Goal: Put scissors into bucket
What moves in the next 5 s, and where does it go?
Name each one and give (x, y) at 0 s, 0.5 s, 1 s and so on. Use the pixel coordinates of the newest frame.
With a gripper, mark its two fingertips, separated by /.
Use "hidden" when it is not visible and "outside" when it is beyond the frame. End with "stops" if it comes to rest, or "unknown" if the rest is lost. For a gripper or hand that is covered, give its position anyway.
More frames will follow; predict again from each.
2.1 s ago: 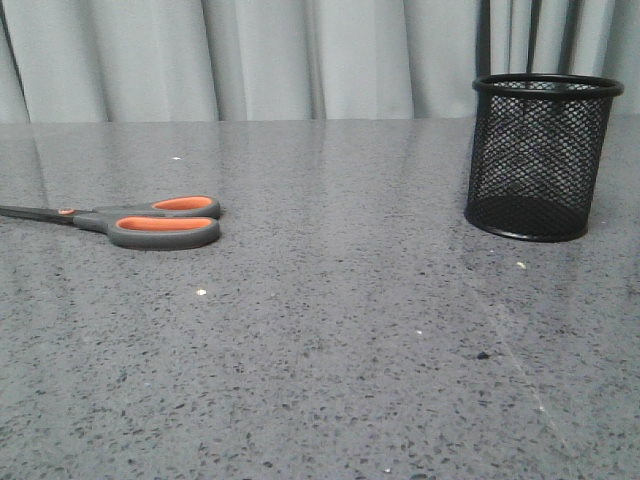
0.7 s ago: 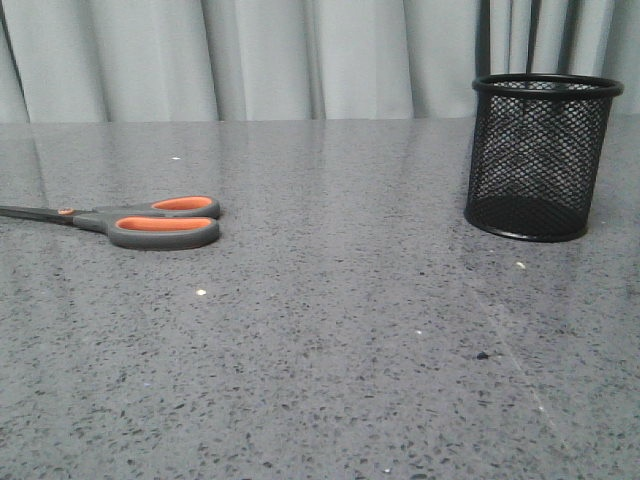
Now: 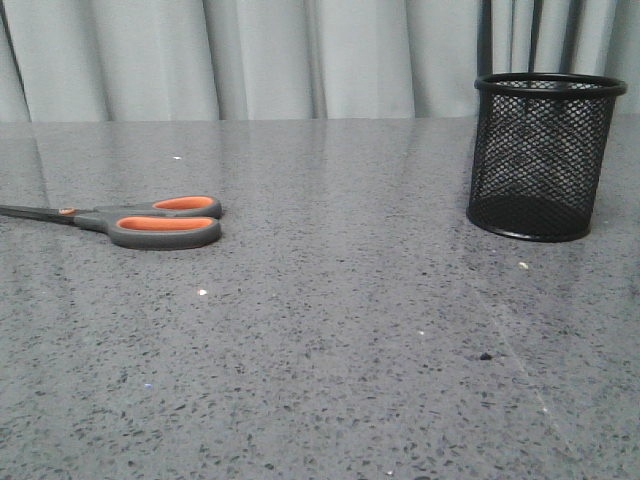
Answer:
grey and orange scissors: (122, 221) (122, 221) (122, 221) (122, 221) (122, 221) (123, 220) (132, 225) (144, 205) (154, 104) hidden hidden
robot's left gripper: outside outside outside (32, 149)/(5, 177) (83, 193)/(50, 219) (104, 202)/(74, 228) (111, 208)/(82, 233) (105, 223)/(86, 237) (138, 31)/(127, 45) outside outside

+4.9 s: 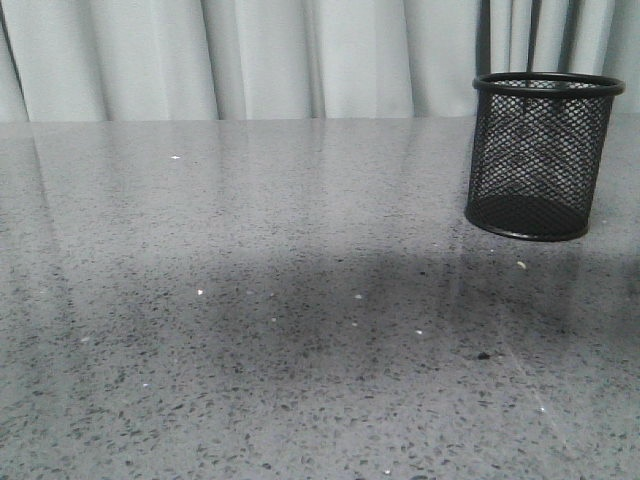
grey and orange scissors: hidden hidden hidden (562, 4) (582, 68) (578, 98) (579, 108) stops

